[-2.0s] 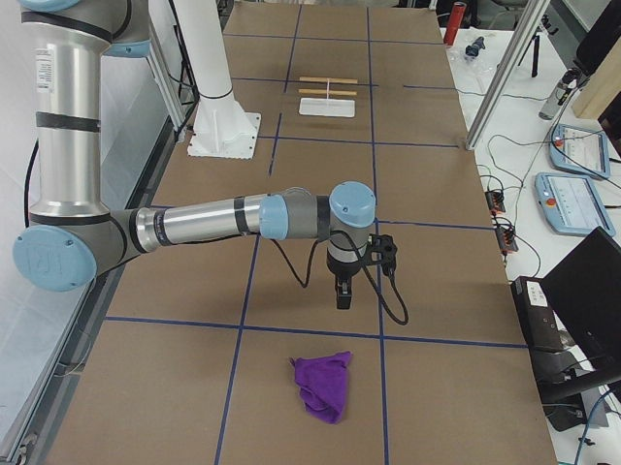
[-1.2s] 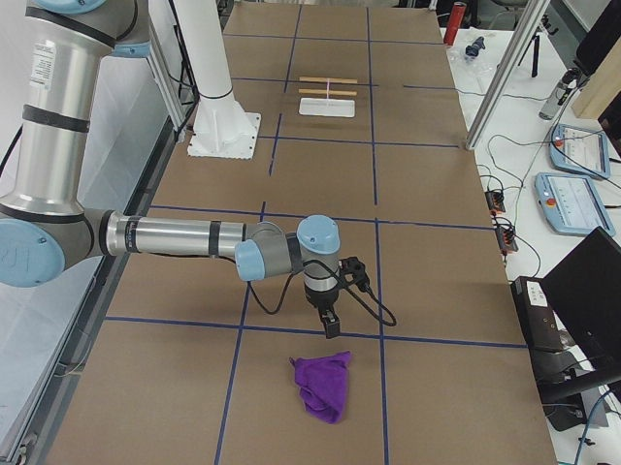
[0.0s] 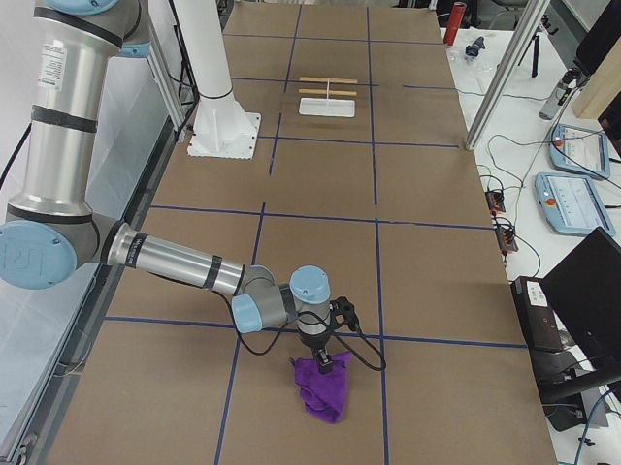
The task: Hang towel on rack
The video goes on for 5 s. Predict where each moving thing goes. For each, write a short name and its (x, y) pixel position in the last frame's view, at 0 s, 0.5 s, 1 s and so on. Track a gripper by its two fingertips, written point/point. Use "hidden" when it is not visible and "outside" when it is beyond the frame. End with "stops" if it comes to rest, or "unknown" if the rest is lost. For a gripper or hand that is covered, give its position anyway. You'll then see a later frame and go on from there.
purple towel: (324, 384) (334, 358) (344, 332) (364, 289) (388, 228) (377, 185) (369, 148) (364, 132) (363, 126) (364, 121) (364, 119)
right gripper: (326, 372)/(322, 366) (343, 341)/(339, 337) (360, 311)/(355, 307) (379, 262)/(373, 259) (391, 194)/(387, 192) (381, 150)/(377, 147) (371, 112)/(367, 110) (364, 99)/(360, 97) (363, 93)/(359, 91) (363, 89)/(359, 87) (363, 88)/(359, 85)
left gripper: outside outside outside outside outside outside (367, 42)/(384, 42) (364, 69)/(383, 70) (362, 78)/(381, 79) (360, 83)/(379, 83) (360, 85)/(375, 85)

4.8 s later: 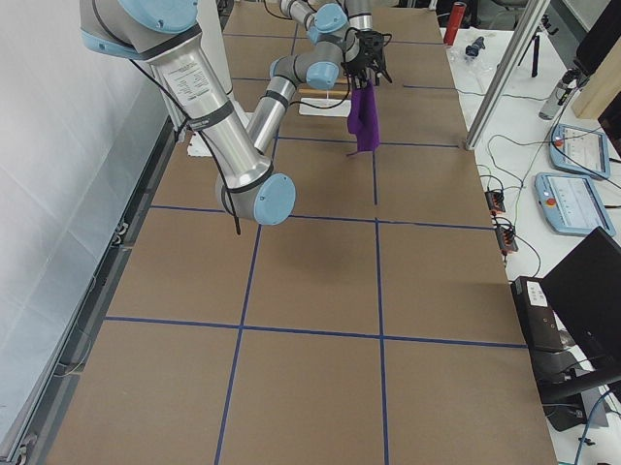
purple towel: (364, 119) (363, 119) (359, 117) (351, 112) (343, 108) (343, 93) (343, 85) (343, 90) (343, 95) stops
right gripper: (363, 87)/(359, 85) (364, 88)/(358, 85) (364, 100)/(357, 94) (363, 120)/(355, 111) (363, 141)/(353, 128) (380, 181)/(365, 164) (393, 211)/(373, 190) (396, 224)/(376, 203) (388, 257)/(369, 234) (377, 297)/(361, 272) (362, 321)/(354, 297)
left gripper: (359, 85)/(377, 85) (361, 85)/(371, 85) (359, 80)/(365, 80) (353, 71)/(358, 71) (348, 63)/(352, 63) (347, 51)/(351, 51) (347, 44)/(351, 44) (347, 45)/(351, 48) (349, 36)/(352, 42) (351, 24)/(353, 30) outside

